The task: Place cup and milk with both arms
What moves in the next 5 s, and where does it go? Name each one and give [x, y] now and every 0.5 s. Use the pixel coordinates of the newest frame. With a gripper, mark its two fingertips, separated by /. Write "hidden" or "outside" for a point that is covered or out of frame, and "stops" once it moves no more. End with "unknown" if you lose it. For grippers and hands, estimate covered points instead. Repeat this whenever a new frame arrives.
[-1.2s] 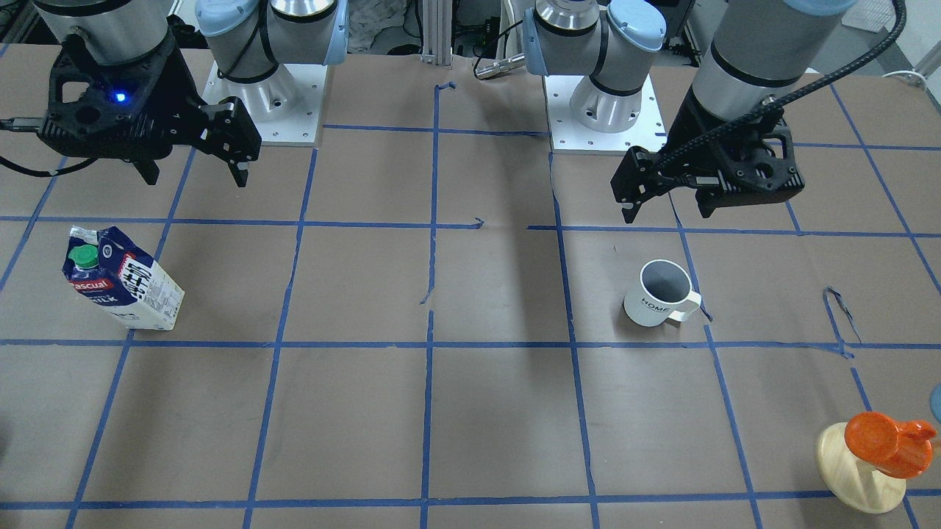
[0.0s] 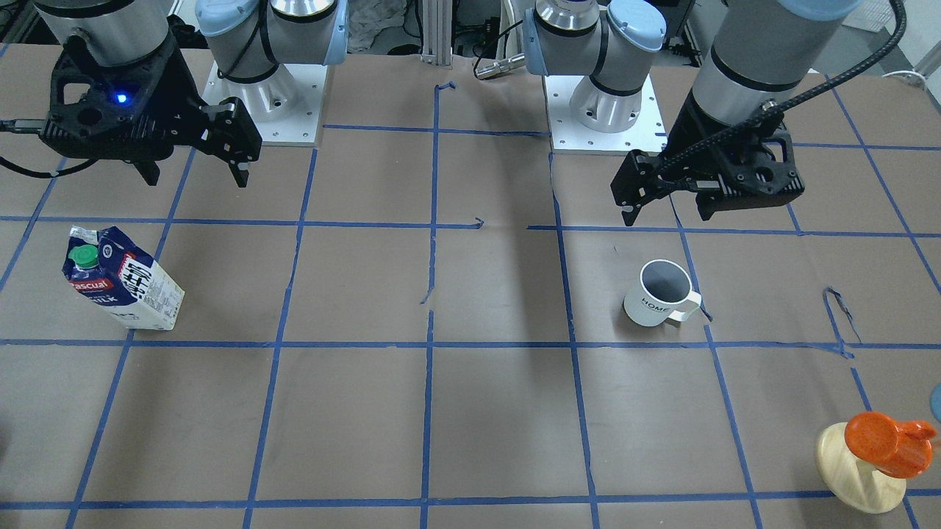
robot's left gripper: [697, 216]/[629, 222] [698, 216]/[629, 222] [697, 216]/[629, 223] [700, 214]/[631, 221] [715, 222]/[647, 230] [753, 236]/[697, 253] [748, 242]/[702, 261] [723, 249]/[680, 267] [711, 259]/[669, 276] [701, 263]/[661, 280] [695, 273]/[664, 287]

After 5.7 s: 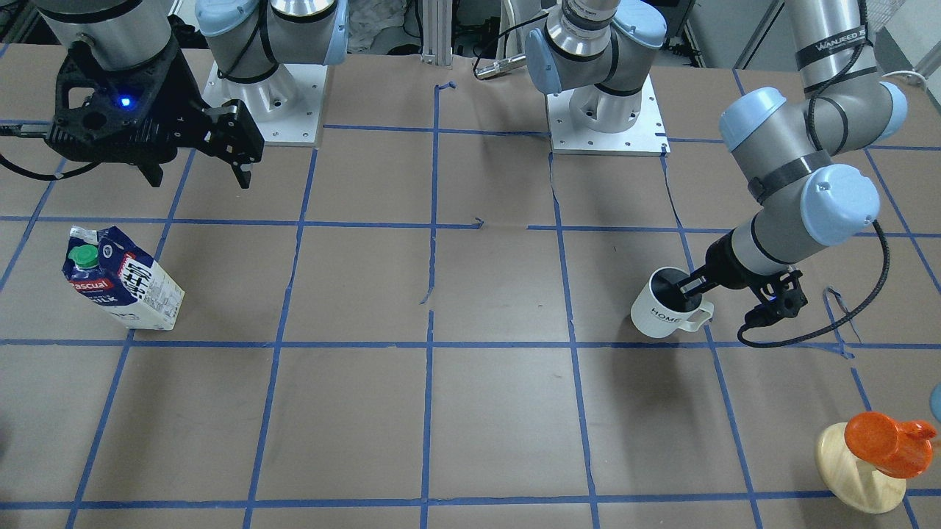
white mug: [668, 303] [633, 337] [598, 370] [534, 394] [468, 413] [444, 412] [437, 410] stops
robot's left gripper: [681, 291]/[679, 292] [671, 322]/[669, 324] [624, 355]/[622, 356] [545, 377]/[543, 379] [480, 390]/[479, 392] [454, 388]/[453, 390] [444, 381]/[442, 386] [467, 361]/[437, 402] [558, 350]/[510, 387] [689, 310]/[622, 329] [733, 282]/[665, 296]
robot's right gripper: [244, 183]/[164, 182] [244, 184]/[164, 183] [245, 184]/[165, 183] [245, 185]/[165, 184] [245, 185]/[165, 184] [245, 184]/[165, 184] [245, 186]/[166, 185] [241, 191]/[162, 190] [184, 217]/[108, 211] [122, 250]/[50, 247] [116, 265]/[49, 267]

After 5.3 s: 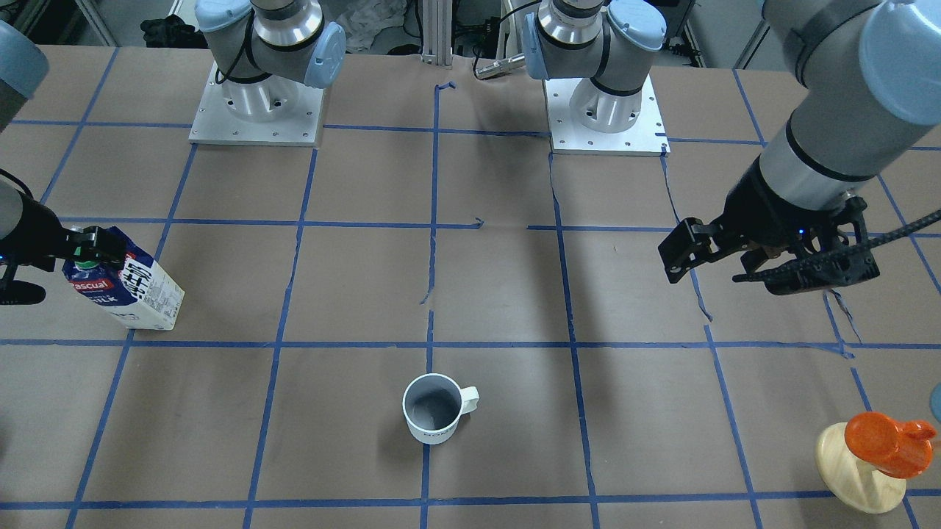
blue and white milk carton: [125, 281] [125, 281] [135, 306] [160, 341] [226, 397] [294, 416] [328, 407] [350, 391] [360, 384] stops
robot's left gripper: [740, 267]/[671, 278] [735, 244]/[666, 254] [712, 234]/[644, 241] [708, 237]/[641, 244] [707, 236]/[640, 243] [707, 236]/[640, 243] [706, 236]/[640, 243] [706, 237]/[640, 243] [702, 239]/[636, 245] [710, 245]/[643, 252] [715, 239]/[647, 246]
robot's right gripper: [122, 264]/[56, 266] [117, 254]/[76, 256] [108, 258]/[79, 260] [151, 306]/[119, 309] [224, 357]/[192, 361] [297, 375]/[266, 376] [348, 367]/[319, 366] [374, 354]/[345, 354] [390, 350]/[328, 349] [380, 318]/[307, 316] [339, 242]/[265, 239]

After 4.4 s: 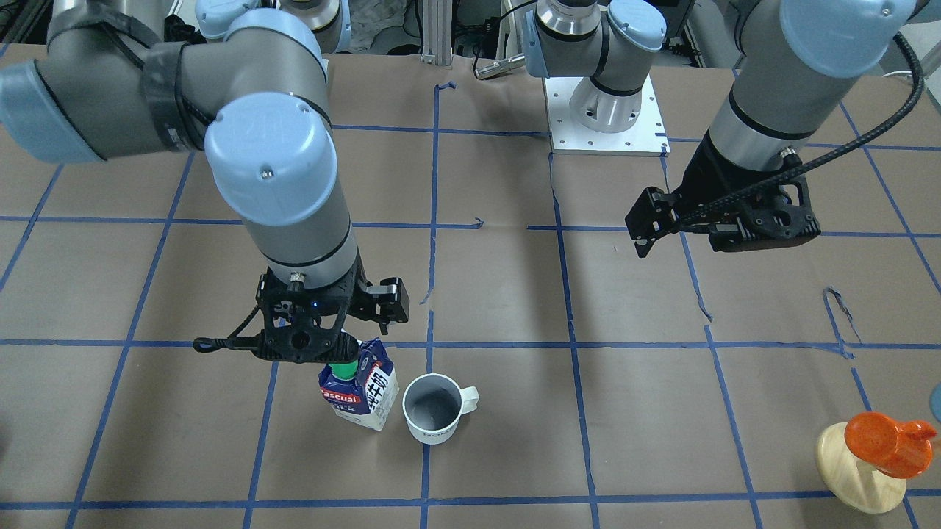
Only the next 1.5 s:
robot's right gripper: [382, 326]/[311, 324] [346, 251]/[271, 248] [296, 209]/[224, 205] [264, 202]/[186, 198]

